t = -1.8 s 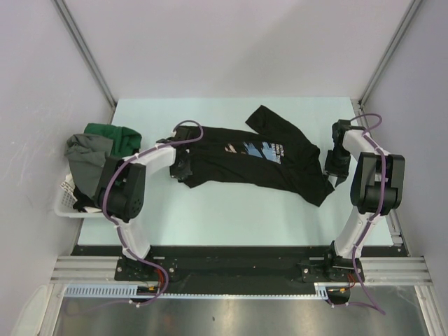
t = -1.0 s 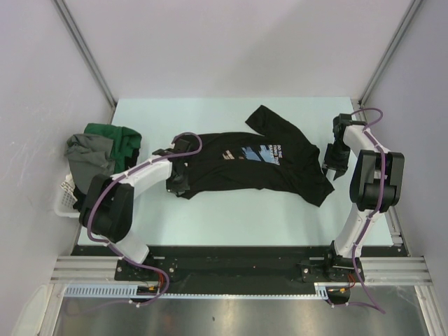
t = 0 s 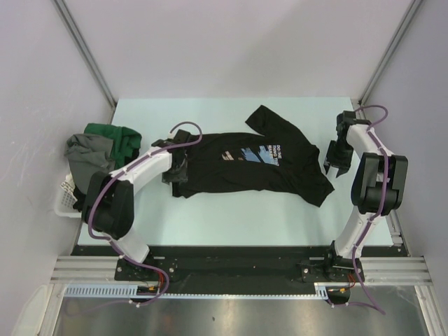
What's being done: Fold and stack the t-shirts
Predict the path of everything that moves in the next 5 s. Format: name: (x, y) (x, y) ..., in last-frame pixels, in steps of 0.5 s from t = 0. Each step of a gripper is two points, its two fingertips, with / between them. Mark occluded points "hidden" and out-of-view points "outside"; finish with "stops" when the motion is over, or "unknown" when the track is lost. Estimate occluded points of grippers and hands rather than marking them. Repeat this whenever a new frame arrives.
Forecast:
robot's left gripper: (169, 183)/(178, 183) (169, 171)/(179, 171) (170, 165)/(181, 165) (169, 167)/(179, 166) (169, 169)/(179, 168) (169, 170)/(179, 170) (170, 173)/(180, 172) (173, 171)/(182, 171) stops
robot's right gripper: (328, 173)/(337, 176) (311, 109)/(327, 111) (276, 111)/(296, 112) (262, 110)/(280, 110) (259, 112)/(274, 112) (258, 112)/(272, 112) (257, 108)/(271, 109) (257, 106)/(270, 108) (259, 108)/(267, 110) (262, 112)/(262, 112) (263, 114)/(263, 114)

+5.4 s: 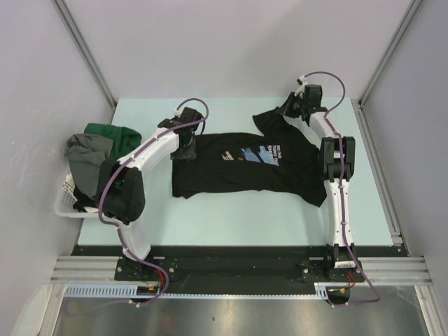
black printed t-shirt: (255, 162) (254, 162) (253, 162) (253, 162) (253, 162) (253, 162) (253, 162) (253, 161) (253, 163) (255, 169) (258, 172)
robot's left gripper: (179, 160)/(188, 160) (183, 151)/(192, 151) (174, 144)/(183, 143) (174, 133)/(182, 131) (171, 138)/(179, 137) (177, 137)/(180, 136) (178, 137)/(178, 137) (174, 134)/(174, 134) (170, 141)/(170, 141) (172, 153)/(172, 153) (173, 165)/(173, 165)
robot's right gripper: (277, 112)/(277, 112) (285, 111)/(285, 111) (287, 115)/(287, 115) (291, 111)/(291, 111) (291, 112)/(291, 112) (292, 113)/(292, 113) (295, 113)/(295, 113) (304, 105)/(304, 105) (312, 112)/(312, 112) (316, 127)/(316, 127) (317, 150)/(317, 150)

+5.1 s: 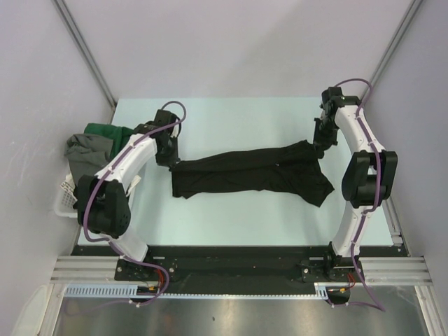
black printed t-shirt: (258, 173) (260, 174) (260, 174) (260, 174) (260, 174) (260, 174) (260, 174) (260, 174) (259, 173) (258, 171) (257, 162)
robot's left gripper: (173, 166)/(173, 166) (171, 173)/(171, 173) (170, 175)/(173, 175) (166, 167)/(172, 166) (187, 166)/(192, 166) (187, 161)/(192, 161) (184, 160)/(189, 160) (183, 159)/(188, 159) (182, 159)/(186, 159) (181, 160)/(186, 161) (177, 164)/(182, 164)
robot's right gripper: (317, 153)/(317, 153) (318, 170)/(318, 170) (312, 172)/(325, 174) (314, 153)/(332, 156) (306, 161)/(327, 163) (310, 167)/(332, 171) (307, 172)/(328, 177) (306, 174)/(319, 178) (310, 175)/(313, 176) (310, 173)/(313, 174) (307, 141)/(309, 141)

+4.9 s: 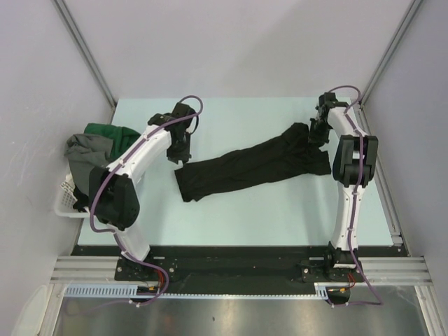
black printed t-shirt: (258, 164) (253, 155) (252, 153) (260, 147) (262, 147) (262, 147) (262, 147) (262, 147) (264, 148) (266, 156) (267, 169)
robot's left gripper: (179, 163)/(183, 163) (174, 169)/(179, 170) (174, 172)/(178, 172) (173, 173)/(177, 174) (180, 179)/(184, 179) (203, 181)/(208, 182) (209, 180)/(218, 182) (213, 188)/(222, 190) (220, 194)/(223, 195) (224, 211)/(224, 211) (235, 235)/(235, 235)
robot's right gripper: (309, 149)/(311, 149) (292, 125)/(294, 126) (290, 118)/(292, 118) (304, 116)/(307, 117) (301, 113)/(321, 114) (313, 83)/(339, 83) (315, 98)/(341, 98) (315, 100)/(341, 99) (316, 100)/(342, 100) (315, 99)/(341, 100) (311, 100)/(336, 101)

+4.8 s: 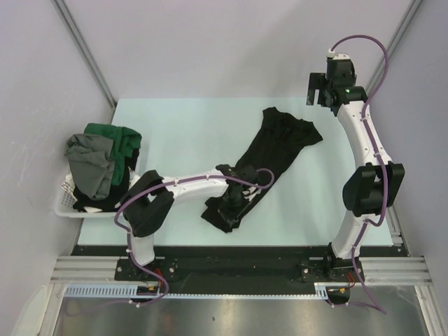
black printed t-shirt: (267, 163) (268, 173) (269, 177) (268, 180) stops
robot's left gripper: (231, 226)/(231, 226) (249, 241)/(249, 241) (254, 240)/(256, 243) (262, 237)/(266, 242) (269, 235)/(273, 240) (224, 202)/(232, 207) (213, 196)/(222, 200) (208, 190)/(217, 194) stops
robot's right gripper: (313, 100)/(338, 101) (309, 100)/(334, 102) (308, 108)/(334, 110) (309, 109)/(335, 111) (311, 110)/(337, 112) (303, 137)/(328, 142) (275, 186)/(300, 189) (262, 205)/(286, 208) (260, 219)/(283, 223) (261, 237)/(284, 241) (258, 241)/(278, 244)

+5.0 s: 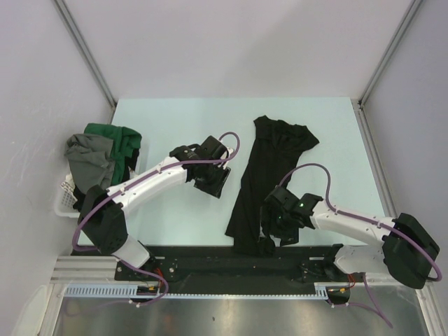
black printed t-shirt: (267, 182) (267, 182) (267, 182) (267, 182) (267, 182) (267, 182) (267, 182) (268, 178) (270, 168) (273, 160) (274, 158)
robot's left gripper: (210, 192)/(219, 196) (209, 193)/(218, 197) (209, 211)/(217, 214) (217, 218)/(226, 221) (223, 228)/(231, 231) (225, 231)/(233, 234) (230, 232)/(237, 234) (235, 229)/(235, 229) (243, 205)/(243, 205) (245, 184)/(245, 184) (253, 164)/(253, 164)
robot's right gripper: (259, 241)/(279, 244) (261, 243)/(270, 244) (265, 244)/(266, 244) (265, 245)/(265, 245) (265, 243)/(265, 243) (265, 242)/(265, 242) (265, 241)/(265, 241) (265, 232)/(265, 232) (264, 210)/(264, 210) (277, 190)/(277, 190) (283, 170)/(283, 170)

